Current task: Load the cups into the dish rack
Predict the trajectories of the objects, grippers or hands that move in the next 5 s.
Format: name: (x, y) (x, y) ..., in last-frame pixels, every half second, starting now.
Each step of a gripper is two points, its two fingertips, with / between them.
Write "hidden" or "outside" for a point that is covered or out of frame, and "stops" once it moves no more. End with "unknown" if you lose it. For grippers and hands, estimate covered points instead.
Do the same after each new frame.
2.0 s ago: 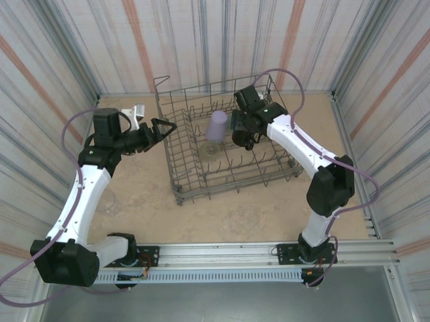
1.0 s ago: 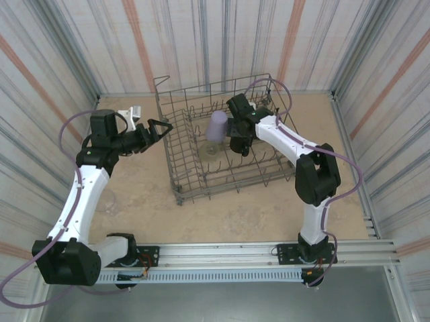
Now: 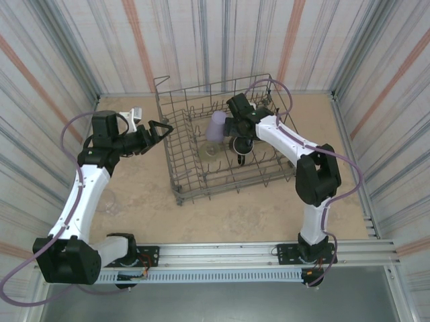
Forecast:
robot's left gripper: (160, 139)/(172, 129) (159, 140)/(171, 130) (151, 141)/(166, 131) (135, 136)/(155, 124) (134, 126)/(151, 116) (134, 118)/(146, 112) (140, 126)/(146, 123) (141, 125)/(142, 124) (136, 114)/(137, 114) (145, 137)/(146, 136) (138, 122)/(139, 121)
robot's right gripper: (230, 130)/(253, 133) (229, 126)/(252, 129) (234, 126)/(258, 130) (246, 136)/(271, 140) (256, 143)/(280, 148) (262, 141)/(285, 147) (262, 140)/(285, 146) (262, 140)/(284, 147) (258, 141)/(280, 148) (251, 145)/(272, 150) (247, 143)/(268, 148)

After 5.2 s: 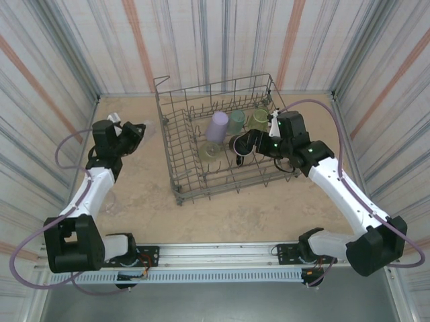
clear plastic cup: (143, 131) (143, 118) (144, 112) (163, 114) (175, 113) (179, 113) (183, 114) (183, 121) (195, 138) (197, 157) (192, 166)
robot's left gripper: (144, 127)/(144, 126) (140, 116)/(140, 115) (142, 110)/(142, 110) (163, 113)/(163, 113) (171, 112)/(171, 112) (177, 113)/(177, 113) (179, 112)/(179, 112) (179, 117)/(178, 111) (163, 123)/(168, 114) (149, 132)/(157, 120) (147, 134)/(156, 121)
robot's right gripper: (240, 140)/(260, 146) (225, 131)/(243, 137) (210, 121)/(224, 128) (195, 112)/(206, 119) (189, 111)/(198, 117) (185, 107)/(193, 115) (186, 102)/(190, 107) (186, 108)/(191, 113) (192, 120)/(202, 119) (188, 150)/(199, 142) (183, 164)/(193, 152)

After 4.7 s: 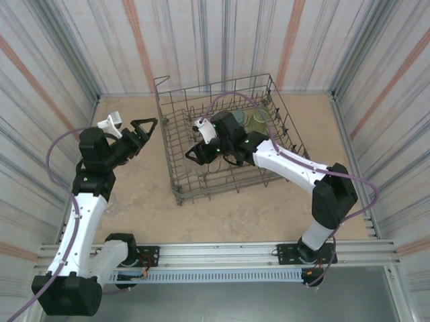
clear plastic cup: (195, 166) (190, 166) (185, 167) (182, 174) (179, 180) (178, 182) stops
robot's left gripper: (147, 134)/(155, 121) (147, 134)/(156, 122) (146, 135)/(155, 122) (146, 136)/(155, 122) (147, 136)/(155, 122) (147, 136)/(156, 123) (146, 136)/(155, 123) (140, 141)/(151, 127) (120, 149)/(138, 134) (97, 150)/(117, 136) (97, 157)/(109, 148)
robot's right gripper: (187, 156)/(198, 147) (181, 165)/(190, 153) (177, 168)/(186, 156) (174, 177)/(182, 165) (170, 184)/(178, 170) (170, 185)/(181, 163) (172, 185)/(184, 163) (179, 180)/(192, 158) (199, 178)/(214, 155) (217, 174)/(235, 155) (222, 171)/(240, 154)

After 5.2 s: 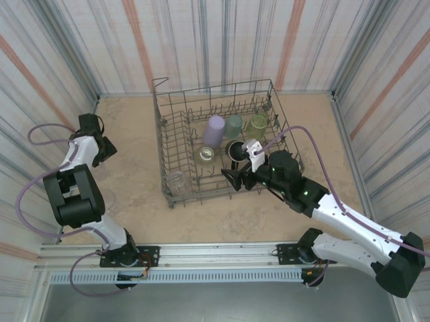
clear plastic cup: (98, 168) (99, 166) (103, 156) (109, 144) (119, 131) (135, 119) (154, 114) (168, 112) (180, 114) (185, 114) (186, 119)
robot's left gripper: (98, 161)/(110, 153) (103, 158)/(104, 157) (103, 146)/(104, 146) (112, 140)/(112, 139) (118, 126)/(119, 125) (127, 116)/(127, 116) (153, 112)/(153, 112) (164, 108)/(164, 107) (176, 111)/(176, 110) (180, 111)/(180, 110) (180, 121)/(181, 114)
robot's right gripper: (223, 170)/(241, 154) (229, 171)/(248, 155) (227, 169)/(246, 156) (217, 167)/(236, 156) (209, 155)/(228, 149) (197, 134)/(212, 133) (189, 122)/(200, 126) (186, 113)/(193, 118) (184, 110)/(190, 116) (186, 106)/(189, 111) (186, 111)/(191, 116)

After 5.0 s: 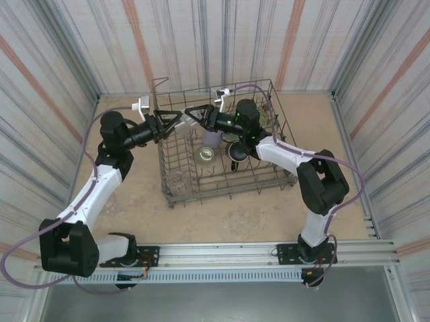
clear plastic cup: (186, 119) (185, 123) (180, 132) (175, 144) (176, 150) (174, 156) stops
robot's left gripper: (180, 121)/(181, 114) (154, 120)/(157, 107) (136, 124)/(140, 110) (133, 127)/(138, 113) (133, 127)/(138, 114) (133, 127)/(139, 114) (133, 127)/(139, 114) (133, 127)/(138, 114) (131, 130)/(137, 116) (126, 144)/(136, 128) (110, 166)/(125, 147)
robot's right gripper: (186, 111)/(191, 116) (183, 115)/(192, 115) (176, 132)/(186, 125) (168, 146)/(177, 134) (169, 154)/(177, 141) (167, 161)/(174, 147) (166, 163)/(175, 145) (164, 159)/(175, 140) (167, 154)/(180, 135) (183, 145)/(199, 129) (196, 143)/(216, 129)

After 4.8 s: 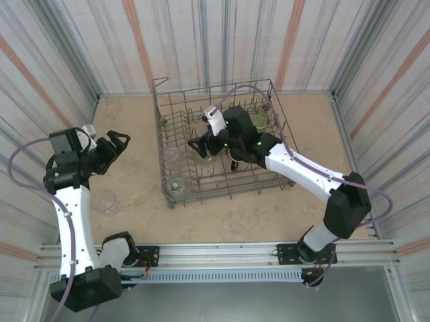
clear plastic cup: (105, 202) (105, 202) (105, 202) (105, 202) (107, 197) (108, 190) (114, 171) (120, 150) (127, 125) (151, 109) (170, 105)
robot's left gripper: (114, 156)/(128, 138) (108, 177)/(124, 158) (108, 194)/(121, 179) (108, 196)/(116, 185) (111, 189)/(111, 188) (115, 181)/(116, 180) (118, 165)/(118, 164) (118, 144)/(119, 143) (121, 120)/(121, 120) (145, 106)/(145, 106) (168, 102)/(168, 101)
robot's right gripper: (190, 143)/(207, 128) (210, 154)/(230, 144) (229, 150)/(250, 144) (235, 149)/(256, 145) (240, 148)/(262, 145) (240, 149)/(260, 147) (232, 146)/(252, 147) (215, 142)/(236, 142) (205, 129)/(224, 131) (196, 114)/(211, 121) (191, 101)/(201, 111)

